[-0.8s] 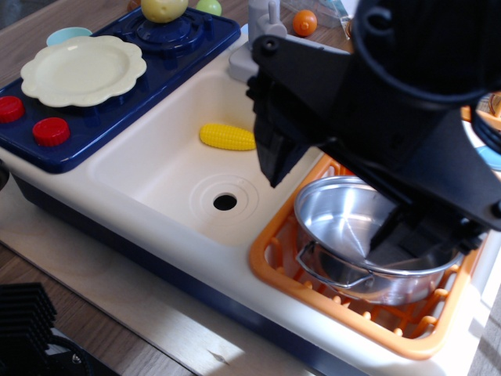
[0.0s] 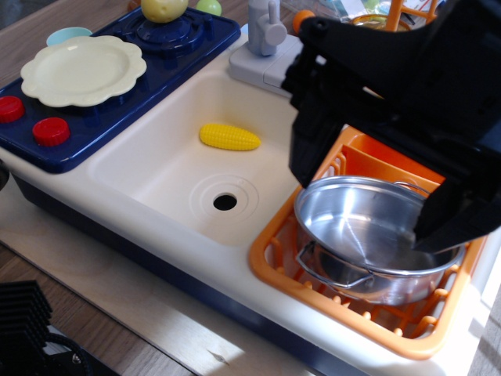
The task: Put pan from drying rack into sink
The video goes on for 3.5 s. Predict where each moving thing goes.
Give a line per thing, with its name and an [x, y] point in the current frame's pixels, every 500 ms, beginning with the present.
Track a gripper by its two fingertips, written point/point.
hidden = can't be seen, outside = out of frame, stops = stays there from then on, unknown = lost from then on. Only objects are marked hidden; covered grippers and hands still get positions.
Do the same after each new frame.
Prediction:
silver metal pan: [377, 240] [378, 241] [378, 242] [379, 243] [361, 212] [339, 173] [248, 119] [204, 153]
black robot gripper: [305, 186]/[417, 248] [295, 216]/[402, 256] [285, 246]/[386, 264] [275, 276]/[371, 272] [261, 238]/[327, 233] [245, 183]/[276, 182] [171, 129]/[187, 131] [125, 116]/[168, 123]

